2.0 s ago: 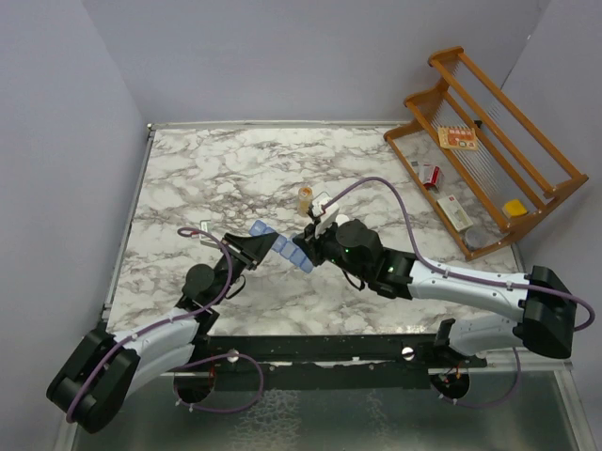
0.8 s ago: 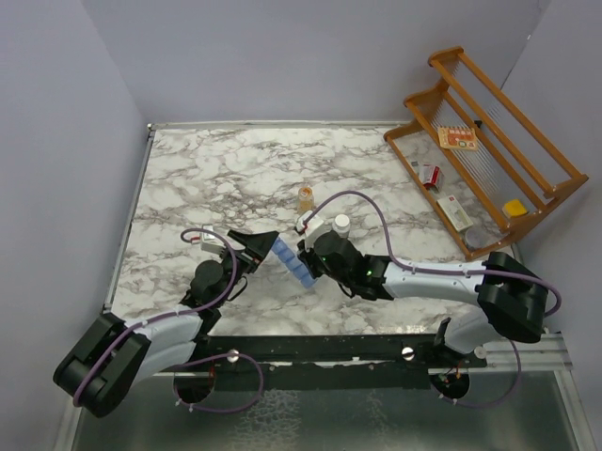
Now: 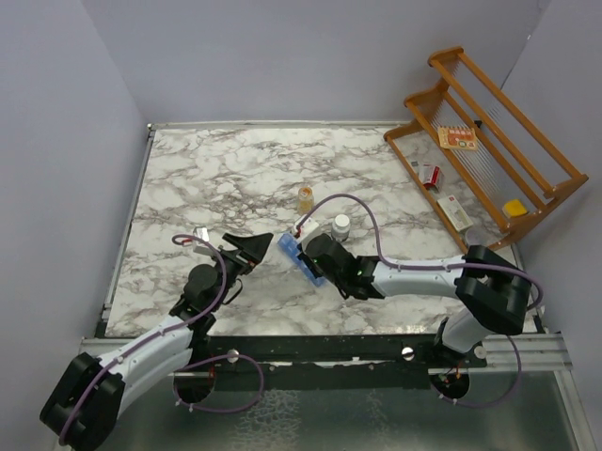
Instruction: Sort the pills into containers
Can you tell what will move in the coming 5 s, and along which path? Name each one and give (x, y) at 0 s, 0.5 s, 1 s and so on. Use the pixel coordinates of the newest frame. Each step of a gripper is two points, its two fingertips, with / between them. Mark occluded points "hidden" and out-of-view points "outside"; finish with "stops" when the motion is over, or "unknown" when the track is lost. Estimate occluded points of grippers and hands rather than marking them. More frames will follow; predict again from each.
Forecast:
robot's left gripper: (258, 243)/(271, 233) (256, 245)/(270, 235) (255, 245)/(270, 236) (256, 217)/(281, 214) (236, 200)/(256, 193) (259, 193)/(284, 201) (240, 197)/(268, 202) stops
robot's right gripper: (307, 253)/(309, 252) (308, 251)/(311, 248) (300, 250)/(316, 238) (321, 163)/(351, 156) (319, 146)/(339, 140) (302, 191)/(317, 181) (301, 192)/(314, 182) (298, 194)/(312, 184) (296, 197)/(311, 185) (292, 205)/(314, 187) (291, 196)/(309, 182)

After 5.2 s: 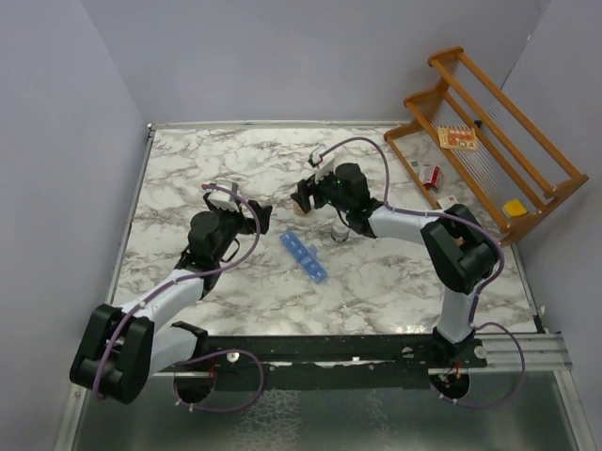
clear bottle of yellow pills: (301, 201) (301, 201) (301, 201) (301, 201) (307, 185) (313, 185) (317, 203) (321, 221) (320, 225) (320, 234) (322, 236)
bottle cap with orange label: (301, 192) (301, 192) (301, 192) (301, 192) (308, 176) (316, 176) (321, 193) (326, 210) (326, 214) (325, 223) (328, 226)
robot's left gripper: (241, 199)/(270, 205) (242, 200)/(271, 205) (242, 200)/(271, 205) (242, 200)/(271, 205) (258, 203)/(284, 215) (286, 209)/(301, 233) (305, 206)/(314, 239) (316, 214)/(325, 247) (316, 217)/(329, 249) (325, 235)/(329, 269) (327, 226)/(331, 259)
robot's right gripper: (291, 196)/(307, 182) (292, 198)/(306, 186) (292, 199)/(306, 188) (294, 196)/(303, 189) (301, 187)/(310, 179) (318, 173)/(328, 162) (324, 205)/(331, 191) (323, 218)/(327, 205) (322, 222)/(326, 209) (321, 232)/(324, 218) (325, 234)/(328, 220)

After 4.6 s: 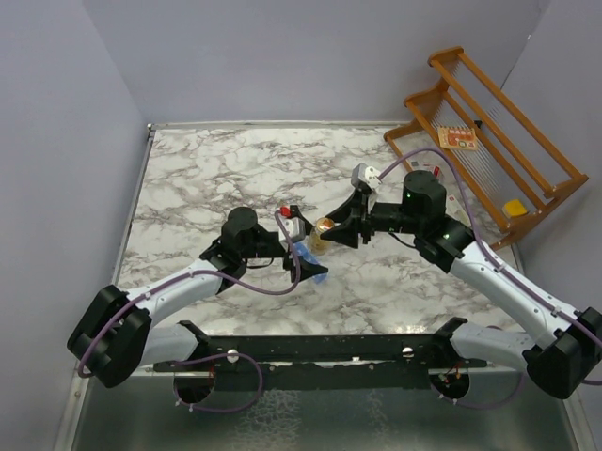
clear bottle of yellow pills: (320, 236) (323, 236) (321, 234) (320, 234) (320, 234) (321, 233) (318, 229) (315, 226) (313, 220) stops
bottle cap with orange label: (325, 225) (328, 226) (327, 224) (327, 224) (326, 225) (325, 224) (322, 221) (319, 218) (318, 211) stops
robot's left gripper: (324, 234)/(328, 268) (328, 225)/(332, 258) (331, 228)/(334, 259) (332, 234)/(334, 253) (332, 234)/(334, 252) (331, 232)/(333, 250) (327, 226)/(331, 244) (323, 223)/(329, 241) (321, 217)/(328, 233) stops
robot's right gripper: (322, 233)/(324, 220) (325, 234)/(328, 220) (323, 232)/(326, 218) (323, 232)/(326, 219) (323, 232)/(326, 219) (325, 232)/(337, 198) (320, 211)/(335, 188) (335, 202)/(350, 181) (323, 209)/(337, 189) (307, 217)/(318, 201) (309, 210)/(317, 200)

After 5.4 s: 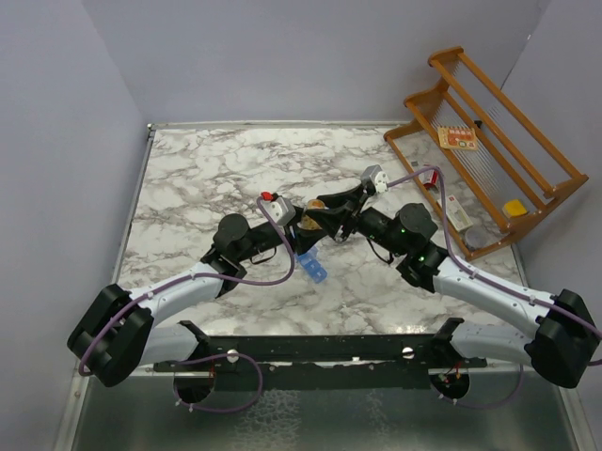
clear bottle of yellow pills: (311, 216) (311, 216) (313, 218) (313, 218) (317, 229) (319, 260) (319, 267) (317, 245) (315, 224) stops
bottle cap with orange label: (316, 206) (316, 206) (318, 208) (318, 208) (321, 221) (321, 254) (322, 261) (320, 238) (318, 216) (318, 211) (318, 210)
robot's left gripper: (320, 214)/(328, 230) (320, 214)/(328, 230) (321, 215)/(330, 231) (321, 215)/(330, 232) (331, 225)/(334, 243) (335, 264)/(328, 285) (339, 268)/(330, 288) (333, 223)/(338, 242) (324, 213)/(333, 231) stops
robot's right gripper: (307, 209)/(316, 198) (307, 209)/(316, 197) (306, 211)/(316, 197) (306, 209)/(315, 198) (309, 221)/(316, 207) (314, 265)/(312, 247) (325, 258)/(329, 221) (324, 230)/(336, 206) (314, 221)/(328, 198) (309, 219)/(322, 198) (308, 216)/(318, 200)

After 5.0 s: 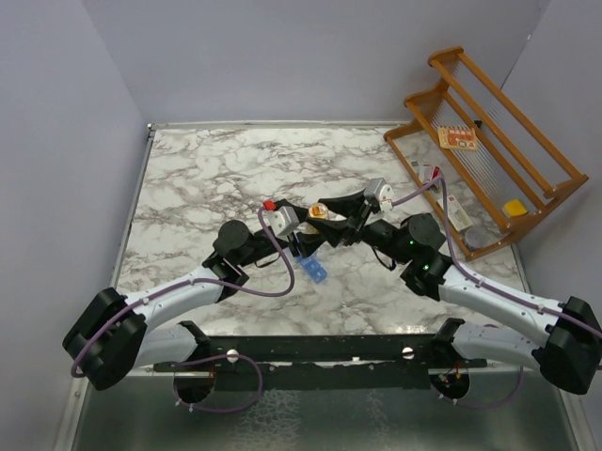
clear bottle of yellow pills: (315, 220) (317, 228) (319, 236) (321, 243) (326, 248) (331, 252) (332, 250) (327, 240) (322, 229) (319, 224) (319, 223)
bottle cap with orange label: (318, 210) (320, 219) (322, 228) (324, 237) (329, 241) (335, 245) (337, 244) (331, 233) (326, 222) (323, 216) (323, 215)
robot's left gripper: (325, 213)/(334, 230) (325, 213)/(334, 230) (326, 216)/(335, 233) (336, 240)/(337, 261) (338, 273)/(329, 293) (344, 272)/(334, 291) (343, 235)/(344, 254) (330, 221)/(337, 238) stops
robot's right gripper: (308, 216)/(318, 200) (306, 213)/(314, 199) (307, 215)/(315, 200) (314, 241)/(318, 224) (318, 276)/(315, 257) (320, 263)/(323, 231) (328, 227)/(344, 202) (318, 223)/(334, 200) (314, 222)/(329, 200) (311, 220)/(323, 203) (311, 218)/(322, 203)

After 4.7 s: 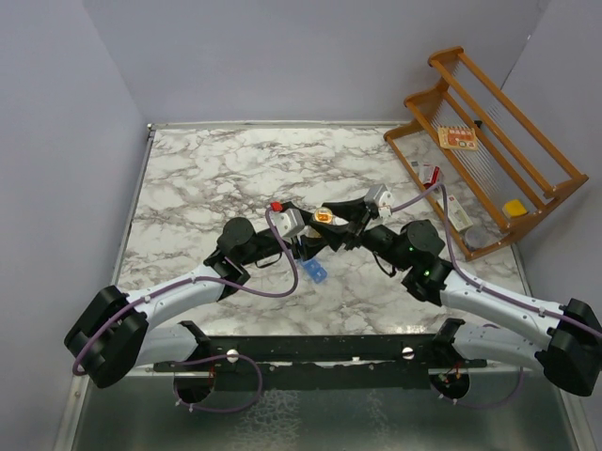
clear bottle of yellow pills: (319, 224) (319, 223) (319, 235) (322, 275) (321, 270) (318, 251) (305, 251) (293, 257) hidden hidden hidden
bottle cap with orange label: (323, 215) (323, 214) (324, 226) (337, 257) (343, 241) (351, 212) (352, 207) (353, 209) (356, 210) (360, 209) (363, 208)
robot's left gripper: (327, 218)/(335, 236) (328, 218)/(335, 235) (331, 229)/(336, 249) (337, 274)/(329, 295) (337, 273)/(329, 294) (327, 244)/(330, 263) (308, 254)/(316, 268) (293, 270)/(304, 280) (288, 279)/(300, 288) stops
robot's right gripper: (311, 219)/(322, 204) (312, 217)/(321, 204) (313, 231)/(320, 215) (327, 267)/(327, 247) (335, 241)/(341, 223) (334, 215)/(346, 204) (344, 208)/(357, 200) (342, 207)/(356, 200) (346, 207)/(360, 200) stops

